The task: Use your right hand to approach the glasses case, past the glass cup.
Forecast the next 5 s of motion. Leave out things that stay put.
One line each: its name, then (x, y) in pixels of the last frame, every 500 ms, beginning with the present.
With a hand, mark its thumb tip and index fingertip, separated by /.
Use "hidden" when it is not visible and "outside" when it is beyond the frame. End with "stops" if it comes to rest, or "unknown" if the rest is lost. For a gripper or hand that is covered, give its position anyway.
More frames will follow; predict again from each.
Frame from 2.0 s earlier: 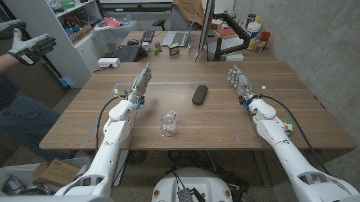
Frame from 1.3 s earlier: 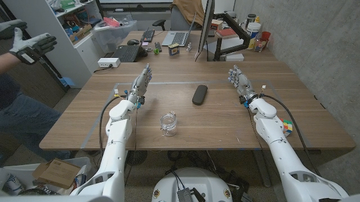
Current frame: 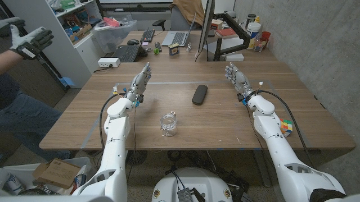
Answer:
right robot hand: (233, 68)/(231, 63) (230, 66)/(227, 61) (227, 65)/(224, 60) (223, 63)/(221, 58) (221, 63)/(219, 58) (219, 62)/(217, 58) (217, 62)/(214, 57) (213, 61)/(211, 56) (210, 62)/(209, 56) (206, 63)/(205, 56) (203, 66)/(203, 56)
gloved human hand on the right: (12, 25)/(44, 27) (8, 24)/(39, 25) (4, 24)/(34, 22) (1, 24)/(30, 20) (0, 25)/(27, 19) (0, 27)/(23, 17) (1, 30)/(20, 16) (4, 27)/(17, 15) (4, 27)/(15, 15) (3, 26)/(12, 14) (1, 26)/(10, 15)

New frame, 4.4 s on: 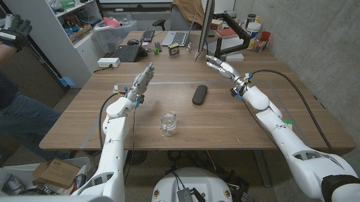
right robot hand: (207, 63)/(206, 56) (204, 65)/(203, 56) (201, 67)/(201, 57) (199, 69)/(198, 57) (197, 71)/(196, 58) (195, 74)/(194, 60) (194, 76)/(192, 63) (192, 78)/(190, 65) (191, 79)/(188, 67) (189, 81)/(186, 69) (188, 82)/(184, 71)
gloved human hand on the right: (3, 26)/(12, 14) (2, 26)/(11, 15) (1, 26)/(8, 15) (0, 25)/(6, 15) (0, 26)/(4, 16) (0, 26)/(5, 18) (0, 27)/(6, 19) (0, 28)/(8, 21) (1, 30)/(10, 23) (3, 31)/(12, 26) (5, 33)/(15, 27)

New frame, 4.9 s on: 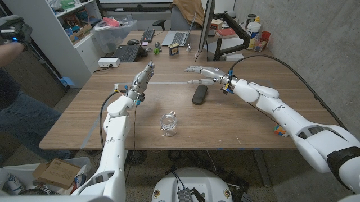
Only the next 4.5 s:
right robot hand: (188, 82)/(184, 71) (187, 84)/(184, 73) (186, 87)/(182, 76) (185, 89)/(181, 79) (185, 90)/(180, 80) (184, 92)/(179, 82) (184, 93)/(179, 84) (184, 94)/(181, 85) (186, 94)/(182, 85) (187, 95)/(183, 86)
gloved human hand on the right: (4, 33)/(15, 27) (6, 34)/(18, 28) (8, 36)/(22, 29) (10, 37)/(25, 31) (13, 39)/(27, 32) (15, 40)/(30, 34) (17, 42)/(32, 35) (19, 43)/(35, 37) (21, 44)/(37, 39) (23, 45)/(39, 40)

